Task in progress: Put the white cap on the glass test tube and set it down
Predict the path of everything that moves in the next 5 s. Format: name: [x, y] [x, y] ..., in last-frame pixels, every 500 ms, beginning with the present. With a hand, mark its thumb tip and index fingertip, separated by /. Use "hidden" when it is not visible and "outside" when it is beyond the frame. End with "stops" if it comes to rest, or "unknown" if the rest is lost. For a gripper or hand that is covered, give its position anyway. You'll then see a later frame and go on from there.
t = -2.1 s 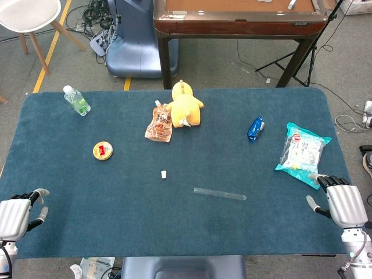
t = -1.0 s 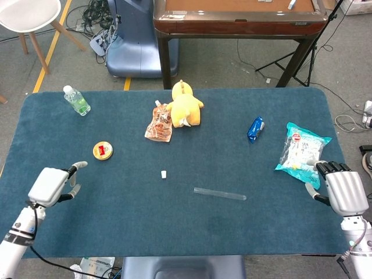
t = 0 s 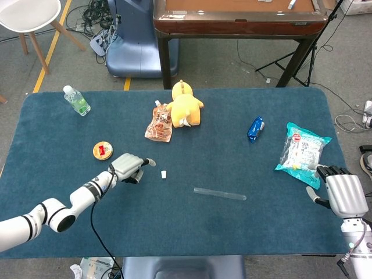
small white cap: [164, 174] [164, 174] [164, 175] [166, 180] [166, 184] stops
left robot hand: [142, 171]/[155, 165] [149, 173]/[161, 167] [151, 176]/[163, 171] [153, 181]/[166, 176] [152, 187]/[166, 182] [152, 187]/[164, 180] [157, 190]/[165, 179] [161, 191]/[167, 182] [164, 189]/[168, 182] stops
right robot hand: [307, 187]/[309, 166] [309, 188]/[311, 167] [313, 190]/[314, 169] [314, 191]/[315, 170] [314, 192]/[315, 170] [314, 192]/[316, 171] [314, 193]/[316, 171] [316, 193]/[318, 172] stops

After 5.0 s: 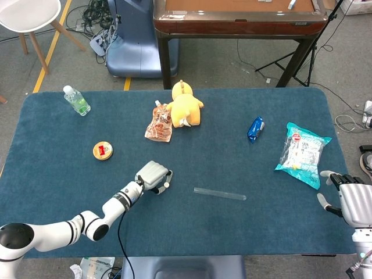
small white cap: [166, 185] [162, 178] [152, 175] [148, 179] [150, 182] [152, 184] [152, 183] [147, 171] [139, 150] [140, 148] [148, 153]
clear glass test tube: [220, 194] [220, 194] [220, 194] [220, 194] [220, 194] [220, 194] [219, 194] [212, 188] [195, 175] [182, 168] [175, 167]
left robot hand: [165, 188]/[167, 182] [161, 181]/[163, 175] [152, 179]/[153, 172] [148, 182]/[150, 175] [149, 185]/[151, 178] [151, 187]/[153, 180] [151, 187]/[153, 180] [146, 175]/[148, 167] [138, 153]/[139, 145] [139, 151]/[140, 144] [147, 156]/[148, 149]
right robot hand: [318, 194]/[320, 173] [304, 192]/[305, 171] [263, 188]/[261, 174] [228, 191]/[228, 183] [216, 195]/[216, 188] [213, 198]/[213, 189] [211, 197]/[212, 190] [205, 191]/[206, 184] [190, 177]/[192, 170] [177, 171]/[179, 163] [170, 169]/[172, 161]

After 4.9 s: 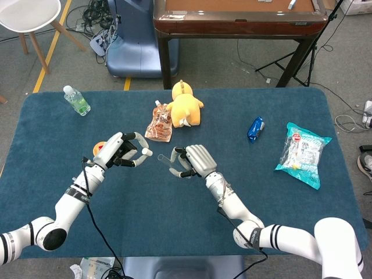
small white cap: [147, 152] [153, 154] [156, 156] [156, 156] [156, 157] [157, 157] [159, 156] [160, 158] [167, 166] [175, 173] [174, 173]
clear glass test tube: [175, 167] [173, 167] [172, 167] [172, 167] [172, 167] [172, 167] [171, 166] [178, 167] [192, 169] [200, 173] [199, 172]
left robot hand: [146, 155]/[147, 148] [152, 158]/[153, 150] [155, 159]/[156, 151] [155, 159]/[156, 152] [155, 160]/[156, 153] [155, 161]/[157, 153] [158, 163]/[158, 152] [153, 160]/[158, 140] [141, 156]/[145, 134] [140, 159]/[144, 135] [141, 162]/[145, 139]
right robot hand: [170, 169]/[173, 162] [169, 169]/[171, 161] [167, 170]/[170, 162] [167, 170]/[170, 163] [167, 170]/[170, 163] [167, 169]/[169, 162] [166, 169]/[168, 161] [171, 169]/[173, 161] [185, 173]/[186, 166] [194, 177]/[194, 170] [193, 176]/[192, 170]

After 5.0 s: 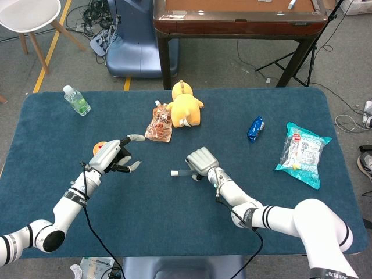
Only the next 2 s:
left robot hand: [141, 162]/[145, 139] [142, 163]/[147, 140] [140, 161]/[143, 138] [115, 160]/[118, 135] [82, 169]/[82, 145]
right robot hand: [193, 176]/[192, 170] [192, 176]/[191, 169] [191, 173]/[189, 162] [223, 155]/[222, 143] [267, 160]/[266, 149]

